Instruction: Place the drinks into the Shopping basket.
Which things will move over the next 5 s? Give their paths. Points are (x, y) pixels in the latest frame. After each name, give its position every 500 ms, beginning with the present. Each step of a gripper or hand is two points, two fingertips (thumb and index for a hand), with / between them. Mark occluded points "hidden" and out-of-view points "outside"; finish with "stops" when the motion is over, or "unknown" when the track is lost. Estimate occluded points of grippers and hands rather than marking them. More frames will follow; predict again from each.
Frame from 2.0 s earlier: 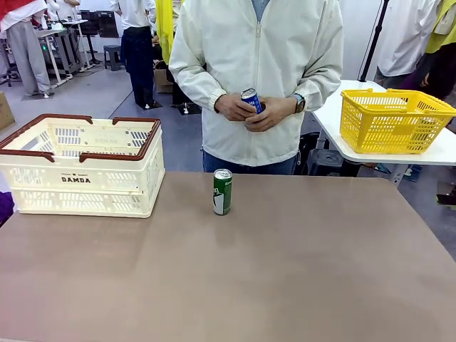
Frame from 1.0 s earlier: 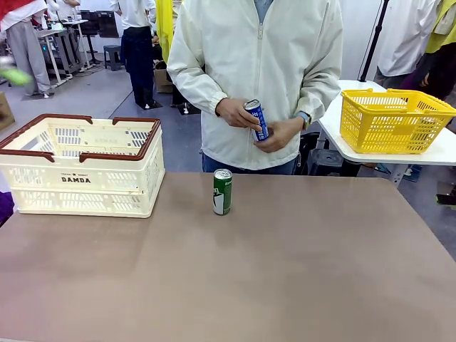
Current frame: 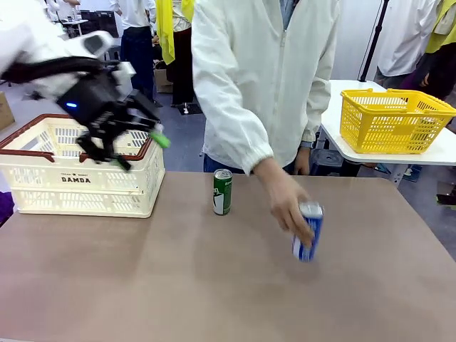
blue Pocari Sweat can: (308, 232) (305, 260) (304, 282) stops
hand on the left: (312, 207)/(311, 240) (317, 196)/(307, 224) (297, 185)/(282, 205) (198, 171)/(192, 180) (189, 172)/(184, 181) (181, 172)/(178, 181) (180, 172)/(176, 180) (185, 171)/(180, 180) (191, 172)/(186, 181) (198, 173)/(193, 181) (207, 173)/(203, 181)
hand on the right: (296, 172)/(301, 177) (299, 170)/(303, 176) (297, 169)/(300, 176) (276, 174)/(281, 182) (269, 173)/(273, 181) (269, 172)/(273, 178) (274, 170)/(278, 175) (276, 170)/(281, 175) (279, 171)/(284, 175) (282, 172)/(287, 175) (296, 137)/(299, 145)
robot's left gripper: (162, 146)/(130, 168) outside outside (156, 147)/(116, 171) (240, 169)/(201, 176) (240, 182)/(207, 183) (245, 185)/(215, 185) (240, 182)/(210, 181) (239, 182)/(209, 181) (231, 187)/(213, 186) (234, 182)/(215, 181)

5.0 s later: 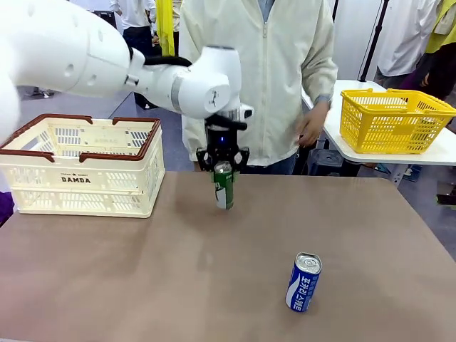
green soda can: (224, 185) (146, 103) (92, 82) (83, 135) (85, 148) (107, 173) stops
green soda can: hidden hidden hidden (425, 101) (405, 71) (284, 119) (254, 141) (224, 163) (194, 184) (164, 206) (135, 228)
hand on the left: (207, 173)/(203, 181) (211, 173)/(207, 181) (213, 173)/(209, 182) (214, 173)/(209, 182) (217, 172)/(212, 180) (242, 159)/(242, 166) (220, 176)/(216, 179) (198, 193)/(191, 191) (176, 209)/(166, 204) (155, 226)/(140, 216) (133, 243)/(115, 229)
hand on the right: (296, 137)/(299, 145) (369, 122)/(380, 128) (414, 113)/(429, 115) (419, 90)/(435, 84) (396, 61)/(419, 65) (287, 98)/(287, 109) (287, 109)/(287, 119) (287, 121)/(288, 129) (287, 132)/(288, 139) (287, 143)/(288, 150) (287, 154)/(289, 160)
robot's left gripper: (234, 182)/(215, 181) (187, 86)/(166, 90) (90, 67)/(69, 73) (93, 140)/(72, 145) (95, 143)/(74, 148) (115, 167)/(97, 168) (112, 168)/(93, 169) (107, 128)/(77, 135) outside outside outside

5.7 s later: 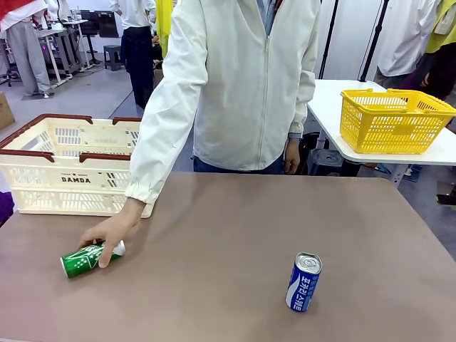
green soda can: (93, 259) (95, 264) (100, 275) (99, 271) (99, 268) (100, 268) stops
hand on the left: (103, 266)/(80, 247) (105, 269)/(78, 252) (116, 274)/(81, 261) (120, 270)/(87, 258) (123, 270)/(87, 259) (124, 271)/(85, 260) (124, 271)/(85, 259) (125, 271)/(85, 259) (183, 220)/(150, 216) (196, 190)/(174, 193) (179, 174)/(172, 182)
hand on the right: (286, 170)/(289, 174) (287, 170)/(290, 174) (286, 170)/(289, 174) (285, 169)/(288, 174) (284, 169)/(287, 174) (285, 169)/(288, 174) (285, 169)/(288, 174) (286, 170)/(289, 174) (285, 172)/(289, 177) (279, 173)/(283, 179) (269, 173)/(273, 181)
robot's right gripper: (439, 198)/outside (439, 198)/outside (439, 198)/outside (439, 198)/outside (439, 198)/outside (439, 198)/outside (429, 201)/(438, 172) (385, 225)/(380, 229) (386, 255)/(367, 269) (353, 281)/(309, 287) (325, 271)/(283, 271)

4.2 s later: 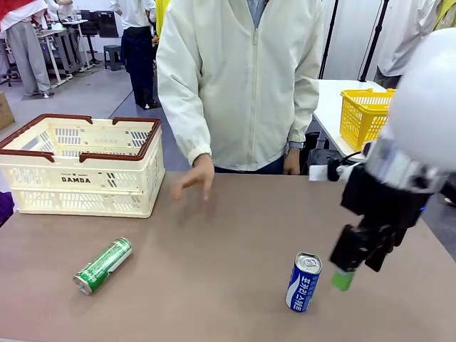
blue Pocari Sweat can: (304, 282) (304, 282) (304, 282) (303, 282) (300, 283) (287, 270) (222, 228) (181, 246) (179, 251) stops
hand on the left: (207, 199)/(176, 199) (189, 184)/(173, 189) (176, 171)/(171, 180) (178, 171)/(173, 180) (181, 171)/(176, 180) (196, 172)/(191, 180) (210, 172)/(204, 180) outside outside outside (206, 171)/(201, 180)
hand on the right: (285, 172)/(289, 178) (275, 173)/(279, 180) (267, 173)/(272, 181) (270, 173)/(274, 182) (276, 173)/(280, 181) (284, 173)/(288, 182) outside outside outside outside (294, 174)/(299, 182)
robot's right gripper: (373, 270)/(339, 285) (338, 275)/(294, 276) (322, 275)/(280, 275) (321, 280)/(283, 280) (314, 282)/(289, 283) (309, 271)/(285, 272) (226, 217)/(203, 224) (186, 245)/(167, 258) (190, 240)/(165, 256) (201, 212)/(164, 227) (328, 191)/(296, 169)

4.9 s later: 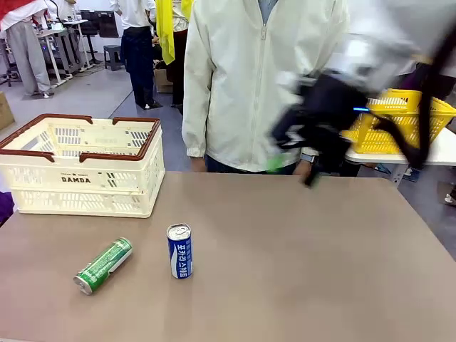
robot's left gripper: outside outside outside outside (15, 127)/outside (119, 177)/(73, 185) (162, 184)/(120, 180) (165, 190)/(119, 192) (192, 235)/(149, 241) (198, 242)/(160, 249) (201, 246)/(164, 252)
robot's right gripper: (295, 184)/(259, 171) (441, 223)/(439, 180) outside outside stops

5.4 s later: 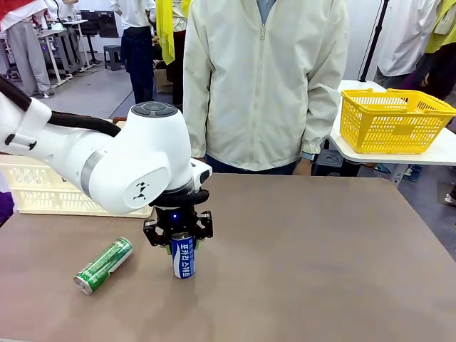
blue Pocari Sweat can: (182, 252) (179, 243) (135, 128) (94, 88) (98, 90) (117, 125) (124, 158) (125, 167) (126, 171) (126, 174) (126, 175)
hand on the right: (294, 174)/(299, 182) (294, 174)/(299, 182) (294, 174)/(299, 182) (294, 174)/(299, 182) (280, 108)/(276, 125) (282, 18)/(283, 21) (286, 0)/(278, 5) (288, 46)/(282, 53) (289, 103)/(288, 111) (291, 161)/(294, 170) (292, 172)/(296, 182)
robot's left gripper: (197, 248)/(172, 251) (194, 242)/(170, 245) (156, 135)/(131, 135) (107, 85)/(84, 87) (112, 89)/(89, 91) (130, 123)/(111, 124) (136, 157)/(118, 157) (133, 168)/(116, 166) (135, 169)/(117, 167) (138, 163)/(110, 161) (131, 123)/(102, 126)

